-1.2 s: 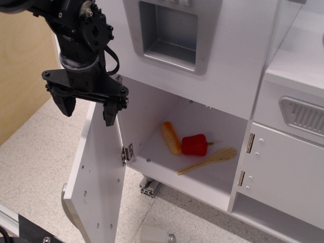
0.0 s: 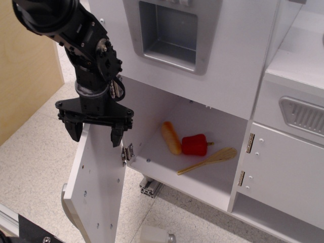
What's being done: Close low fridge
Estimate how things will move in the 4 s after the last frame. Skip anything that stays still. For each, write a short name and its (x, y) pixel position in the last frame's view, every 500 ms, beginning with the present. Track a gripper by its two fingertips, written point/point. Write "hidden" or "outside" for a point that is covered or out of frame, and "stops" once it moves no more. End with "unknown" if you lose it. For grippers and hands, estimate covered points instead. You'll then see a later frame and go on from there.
white lower fridge door: (98, 178) (122, 176) (149, 168) (152, 166) (152, 166) (152, 166) (161, 161) (169, 153) (174, 146)
black robot gripper: (77, 141)/(116, 147) (102, 150)/(142, 153) (127, 143)/(170, 146) (120, 138)/(162, 144) (79, 154)/(116, 166) (102, 159)/(139, 170) (130, 160)/(167, 168) (155, 153)/(192, 158) (171, 147)/(207, 148)

